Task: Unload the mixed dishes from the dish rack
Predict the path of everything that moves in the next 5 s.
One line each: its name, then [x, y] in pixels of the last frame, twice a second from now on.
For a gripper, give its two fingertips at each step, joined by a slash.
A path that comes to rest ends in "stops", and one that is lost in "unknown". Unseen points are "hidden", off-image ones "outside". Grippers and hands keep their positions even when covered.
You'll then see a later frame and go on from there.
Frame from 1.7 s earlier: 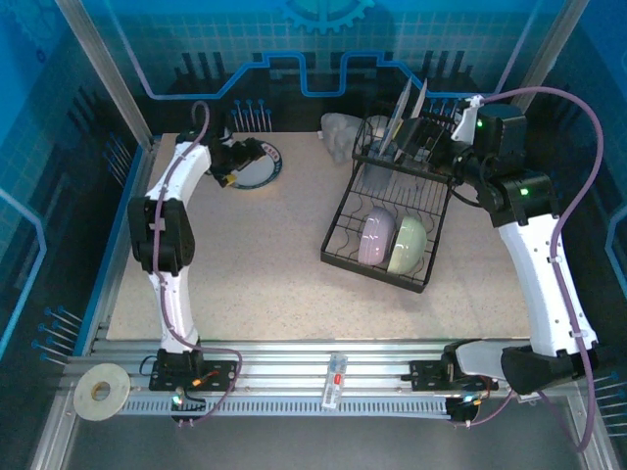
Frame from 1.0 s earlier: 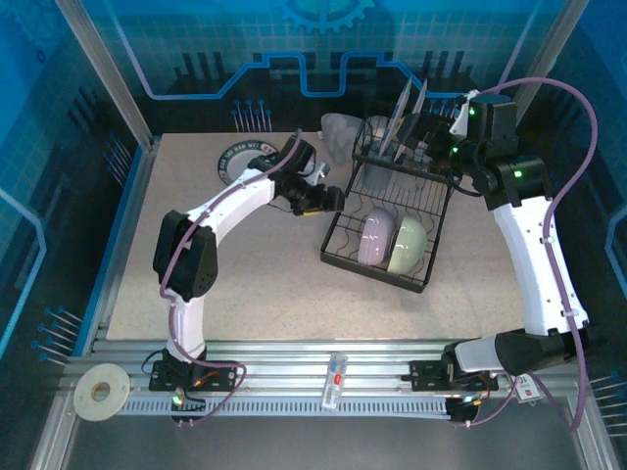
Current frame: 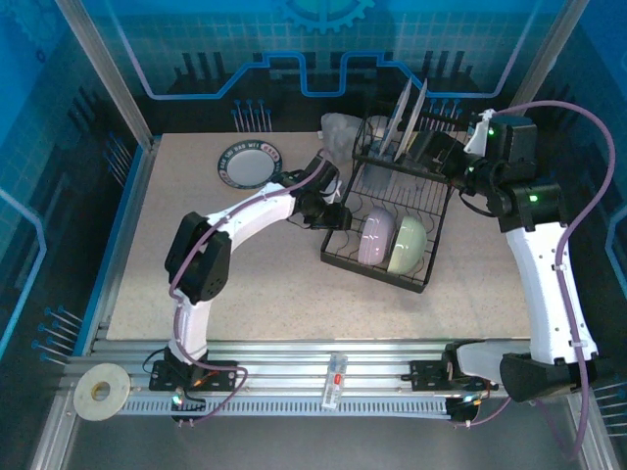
black wire dish rack: [394, 198] [394, 198] [394, 198] [394, 198] [399, 200] [402, 203] [406, 205] stops
blue and white striped plate: [411, 120] [411, 120] [411, 120] [411, 120] [412, 124] [413, 128] [415, 131] stops
blue and white striped plate: [396, 118] [396, 118] [396, 118] [396, 118] [396, 122] [397, 126] [398, 130] stops
purple bowl: [376, 236] [376, 236] [376, 236] [376, 236] [384, 242] [391, 248] [398, 253] stops
green bowl: [408, 245] [408, 245] [408, 245] [408, 245] [415, 249] [423, 253] [429, 257] stops
robot's left gripper: [331, 226]/[346, 227] [327, 219]/[341, 220] [330, 219]/[340, 220] [334, 223]/[334, 223] [337, 230]/[338, 230] [344, 241]/[345, 241] [349, 248]/[349, 248] [336, 259]/[366, 262] [322, 212]/[355, 213] [317, 212]/[344, 214] [319, 207]/[344, 209]
robot's right gripper: [415, 145]/[444, 165] [415, 146]/[443, 165] [418, 143]/[446, 163] [421, 141]/[448, 161] [423, 145]/[453, 163] [424, 145]/[454, 163] [427, 147]/[457, 166] [435, 149]/[467, 166] [440, 141]/[475, 158] [426, 118]/[462, 133] [425, 115]/[456, 126]

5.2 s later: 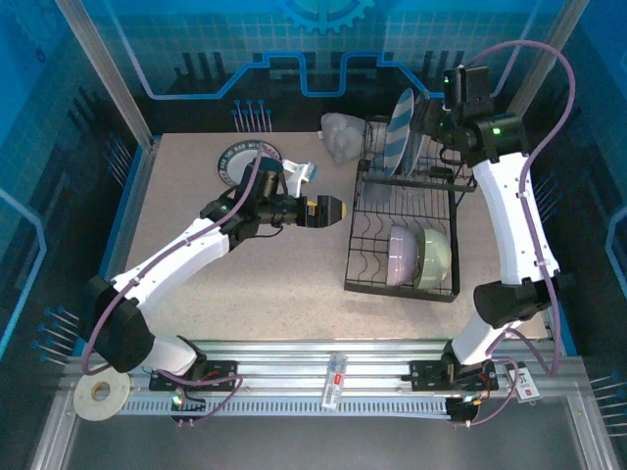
blue and white striped plate: [415, 133] [415, 133] [415, 133] [416, 133] [416, 133] [426, 131] [439, 128] [478, 127] [496, 117] [437, 90] [385, 101]
robot's left gripper: [319, 208]/[344, 210] [312, 209]/[336, 211] [310, 210]/[334, 212] [310, 210]/[334, 212] [309, 212]/[333, 213] [308, 213]/[333, 214] [308, 213]/[332, 213] [312, 211]/[334, 211] [331, 193]/[345, 192] [339, 172]/[345, 161] [332, 158]/[337, 145]
robot's right gripper: [422, 118]/[450, 127] [419, 118]/[437, 123] [421, 122]/[434, 126] [427, 124]/[429, 124] [429, 124]/[431, 124] [439, 117]/[441, 118] [452, 112]/[454, 112] [503, 122]/[505, 123] [522, 127]/[524, 128] [477, 96]/[478, 97] [420, 101]/[421, 102]

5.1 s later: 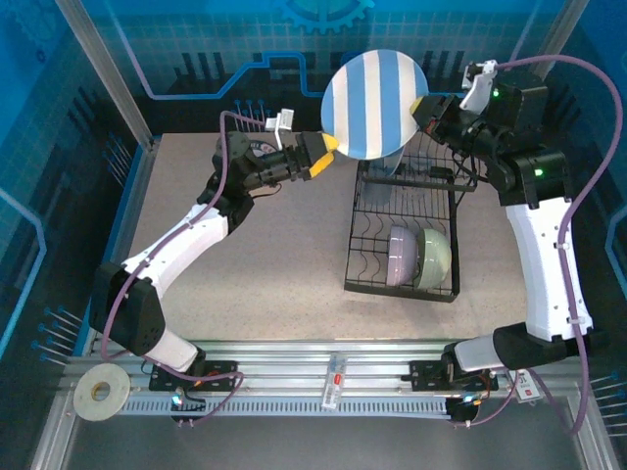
blue and white striped plate: [375, 105] [370, 124] [369, 122] [364, 116] [363, 115] [328, 104] [276, 115] [254, 148] [250, 157] [252, 161] [251, 163]
robot's left gripper: [332, 155]/[337, 143] [332, 143]/[334, 133] [330, 135]/[330, 130] [329, 132]/[329, 131] [328, 131]/[328, 130] [297, 115]/[297, 115] [243, 135]/[243, 135] [234, 163]/[234, 163] [230, 169]/[230, 168] [231, 171]/[231, 170] [230, 176]/[233, 166]
robot's right gripper: [414, 107]/[415, 108] [412, 127]/[412, 128] [409, 125]/[409, 126] [404, 119]/[405, 119] [400, 113]/[409, 119] [407, 94]/[432, 112] [421, 106]/[450, 119] [421, 112]/[451, 125] [419, 114]/[448, 126] [415, 115]/[444, 128] [413, 116]/[443, 129]

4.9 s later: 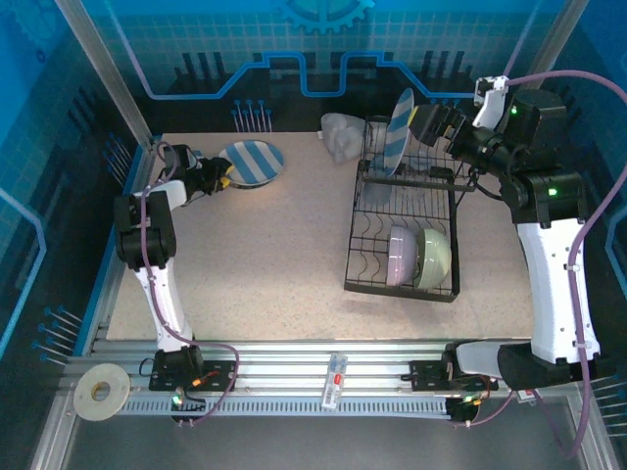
robot's left gripper: [230, 175]/[232, 167] [228, 180]/[234, 162] [221, 176]/[232, 153] [221, 181]/[235, 157] [226, 180]/[241, 156] [226, 181]/[245, 159] [231, 187]/[251, 166] [228, 189]/[247, 167] [224, 203]/[241, 178] [272, 200]/[291, 181] [277, 222]/[296, 207]
robot's right gripper: [413, 116]/[443, 129] [417, 119]/[446, 132] [413, 124]/[442, 137] [409, 124]/[439, 136] [410, 123]/[440, 136] [410, 123]/[440, 136] [404, 124]/[435, 137] [409, 126]/[445, 140] [405, 134]/[441, 146] [393, 131]/[424, 139] [403, 122]/[425, 128]

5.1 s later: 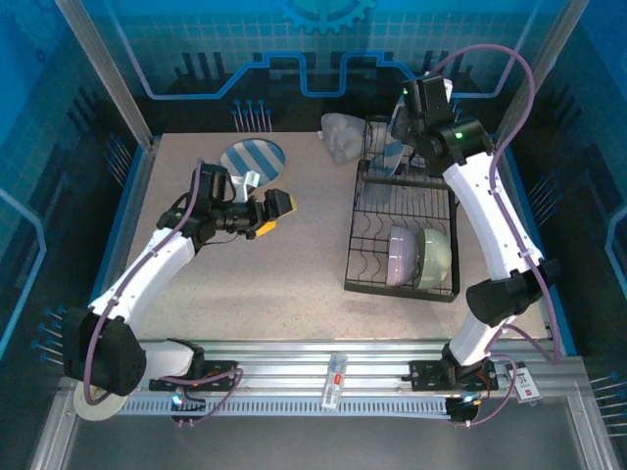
blue and white striped plate: [399, 132] [399, 132] [400, 132] [401, 132] [401, 128] [409, 117] [416, 108] [410, 105] [397, 109] [389, 115] [386, 123]
robot's left gripper: [276, 222]/[295, 207] [274, 224]/[293, 211] [274, 225]/[293, 211] [275, 226]/[293, 211] [275, 226]/[294, 211] [279, 225]/[296, 211] [287, 214]/[300, 199] [301, 185]/[303, 165] [340, 166]/[342, 145] [357, 159]/[360, 146] [358, 153]/[359, 148]
robot's right gripper: [405, 122]/[425, 127] [409, 122]/[422, 126] [411, 123]/[414, 124] [413, 123]/[414, 123] [417, 121]/[418, 122] [430, 113]/[431, 114] [447, 109]/[448, 109] [448, 102]/[449, 103] [441, 115]/[442, 115] [429, 118]/[430, 118] [427, 125]/[427, 126]

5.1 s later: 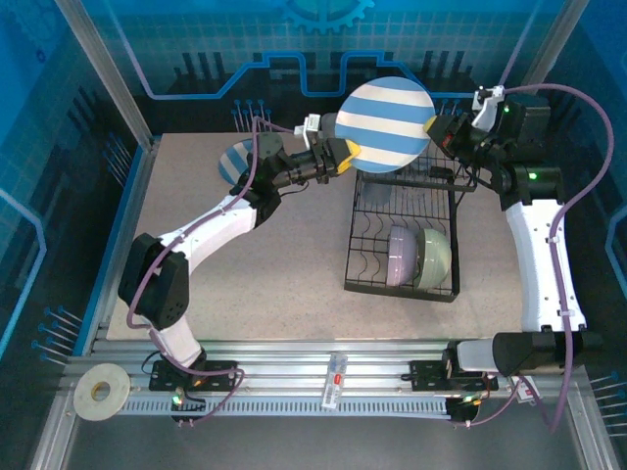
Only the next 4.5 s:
blue and white striped plate: [385, 124] [382, 121] [353, 112] [262, 88] [250, 114] [250, 136] [252, 150] [253, 153] stops
robot's left gripper: [358, 152]/[359, 149] [355, 147]/[356, 147] [338, 140]/[338, 139] [245, 116]/[245, 115] [236, 156]/[236, 155] [238, 152]/[238, 151] [241, 166]/[241, 165] [241, 167]/[241, 166] [241, 171]/[242, 170] [241, 174]/[241, 173]
robot's right gripper: [426, 126]/[427, 127] [426, 124]/[426, 125] [417, 111]/[435, 131] [418, 119]/[440, 137] [416, 148]/[442, 159] [415, 175]/[441, 186] stops

